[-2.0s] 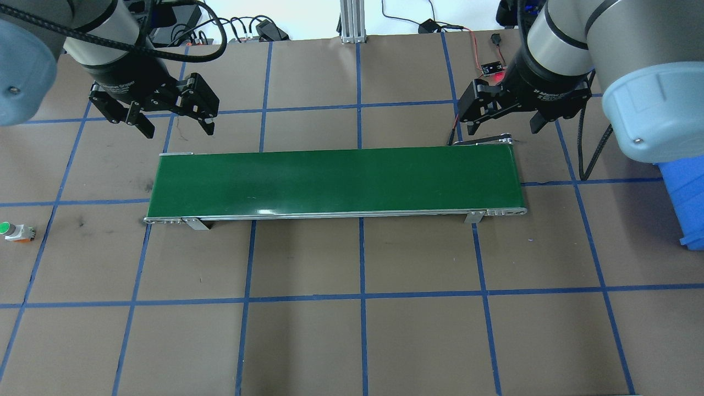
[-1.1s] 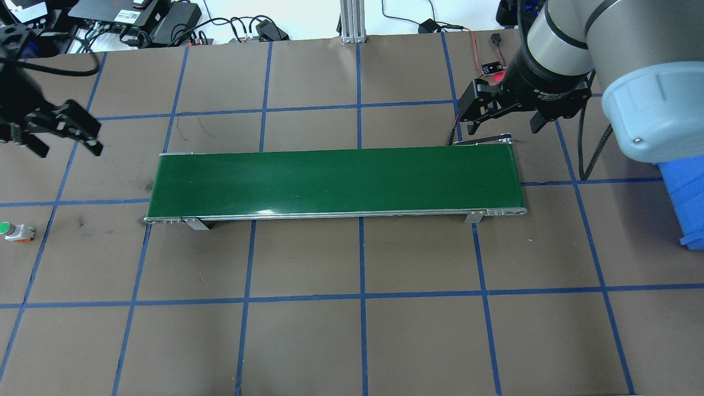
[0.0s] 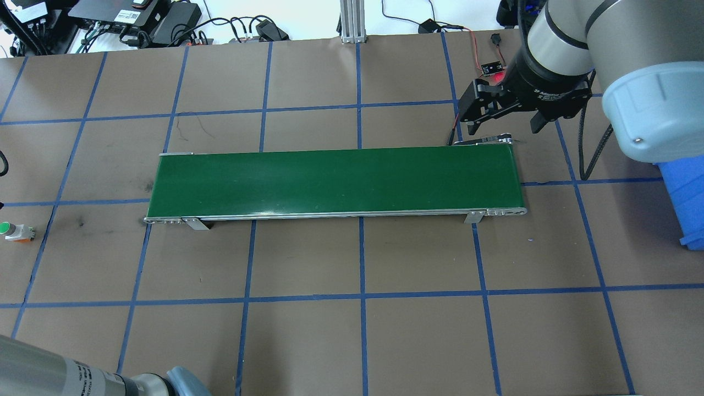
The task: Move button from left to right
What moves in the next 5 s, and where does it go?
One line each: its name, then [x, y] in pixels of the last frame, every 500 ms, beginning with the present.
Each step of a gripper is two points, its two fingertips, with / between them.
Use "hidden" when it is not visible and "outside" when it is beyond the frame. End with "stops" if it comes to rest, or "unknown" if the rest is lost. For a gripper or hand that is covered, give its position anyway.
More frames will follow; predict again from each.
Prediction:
green-capped push button: [18, 232] [18, 232] [18, 232] [18, 232] [14, 232] [3, 232] hidden [78, 150] [141, 144] [154, 153] [164, 164]
left gripper: outside [0, 228]/[18, 222] [2, 232]/[28, 226] [4, 235]/[32, 231] [5, 237]/[27, 235] [0, 238]/[18, 236] outside [68, 149]/[98, 156] [131, 146]/[158, 151] [144, 154]/[169, 158] [154, 165]/[177, 169]

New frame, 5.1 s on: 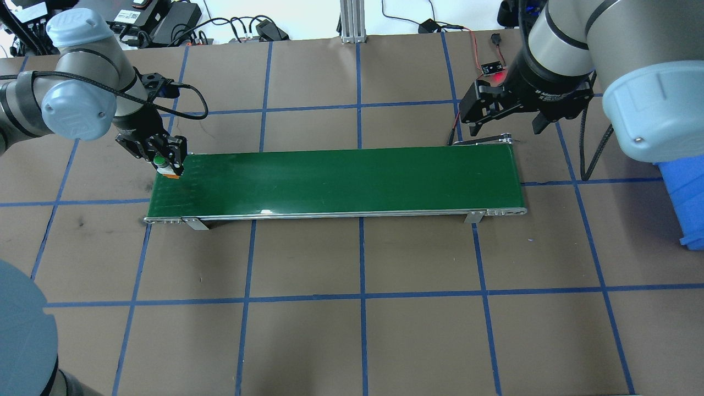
green-capped push button: [166, 168] [173, 173] [199, 172] [218, 170] [241, 169] [263, 169] [278, 168] [308, 167] [330, 167] [356, 167] [381, 166]
left gripper: [156, 168]/[179, 173] [159, 172]/[185, 177] [155, 155]/[200, 157] [167, 148]/[218, 149] [169, 150]/[227, 152] stops
right gripper: [473, 135]/[537, 134] [474, 136]/[538, 135] [474, 136]/[538, 135] [479, 135]/[543, 133] [490, 132]/[551, 131] [480, 132]/[533, 134] [467, 136]/[517, 138] [448, 146]/[493, 152] [443, 147]/[488, 155] [430, 146]/[474, 158] [412, 147]/[456, 161]

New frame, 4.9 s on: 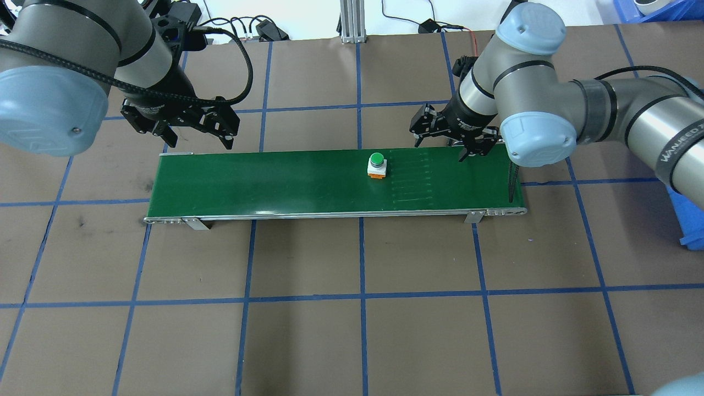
green-capped push button: [377, 166] [398, 165] [423, 164] [451, 163] [506, 135] [560, 117] hidden hidden hidden hidden hidden
right gripper: [416, 146]/[460, 161] [399, 149]/[443, 164] [400, 154]/[442, 168] [438, 172]/[468, 174] [491, 146]/[516, 145] [543, 129]/[570, 126] outside outside outside outside outside

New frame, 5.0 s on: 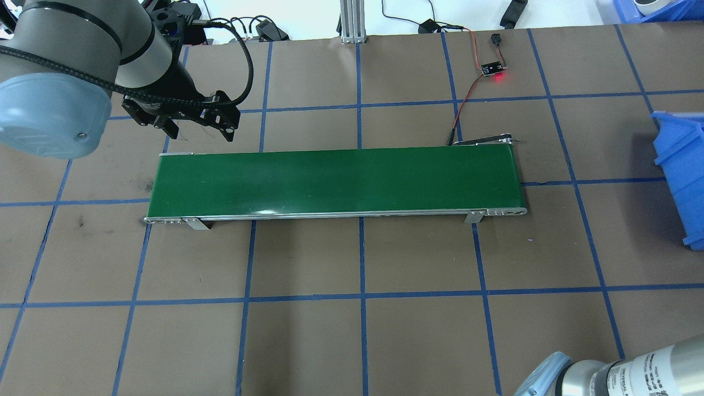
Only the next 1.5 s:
right gripper: outside outside [670, 139]/[703, 130] [573, 141]/[632, 133]

